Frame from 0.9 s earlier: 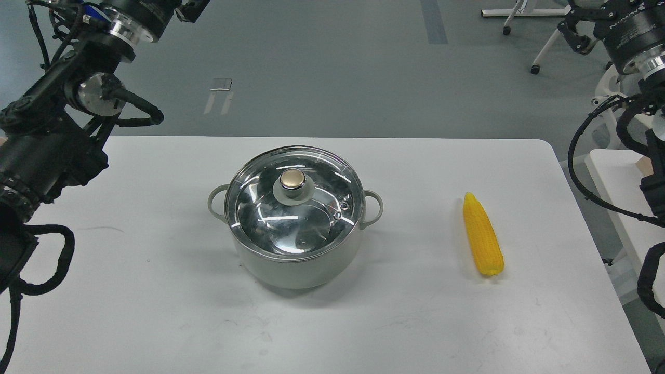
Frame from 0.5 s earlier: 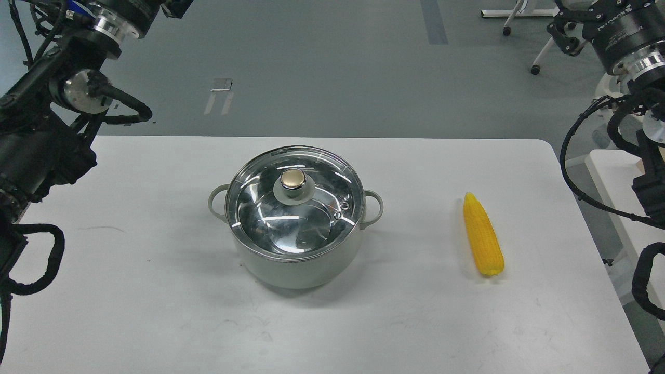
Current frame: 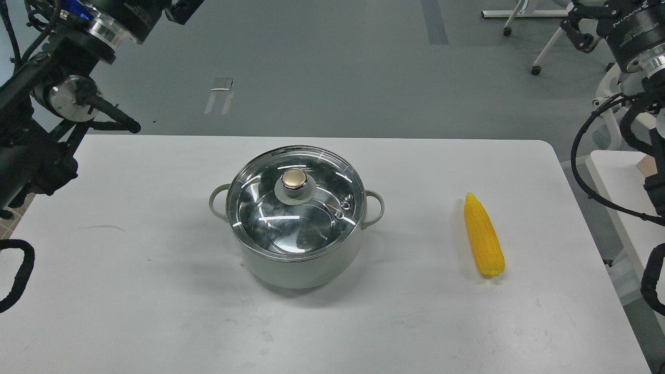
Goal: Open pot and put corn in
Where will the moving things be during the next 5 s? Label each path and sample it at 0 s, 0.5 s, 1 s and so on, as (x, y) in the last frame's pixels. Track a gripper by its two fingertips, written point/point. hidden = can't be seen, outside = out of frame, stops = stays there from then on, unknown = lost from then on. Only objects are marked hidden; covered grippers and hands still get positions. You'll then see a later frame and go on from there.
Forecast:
glass pot lid with gold knob: (295, 202) (295, 202) (295, 202) (295, 202) (295, 202) (293, 198) (281, 179) (183, 165) (121, 190) (113, 219) (110, 229)
robot's left gripper: outside outside/(291, 15) (332, 160)/(310, 125) (320, 198)/(300, 164) (313, 194)/(297, 166) (306, 189)/(295, 172) (290, 167)/(280, 152) (196, 139)/(183, 128) (119, 171)/(103, 165) (117, 211)/(100, 207) (118, 213)/(86, 207)

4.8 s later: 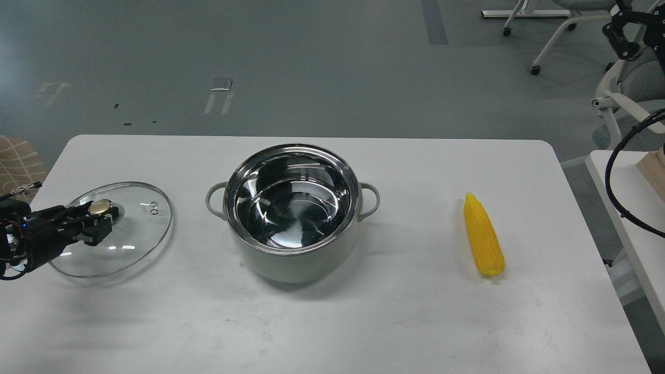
yellow corn cob: (483, 235) (483, 235) (483, 235) (483, 235) (483, 235) (483, 235) (487, 233) (466, 173) (363, 160) (300, 190) (299, 203)
robot's left gripper: (119, 214)/(89, 208) (110, 178)/(75, 177) (89, 0)/(85, 35) outside outside outside outside outside outside stops
robot's right gripper: outside outside outside/(580, 43) (546, 72)/(560, 107) (480, 178)/(516, 185) (477, 222)/(509, 219) (480, 231)/(483, 230) (492, 174)/(492, 174) (331, 138)/(331, 138) (289, 188)/(308, 182) (283, 194)/(320, 182)

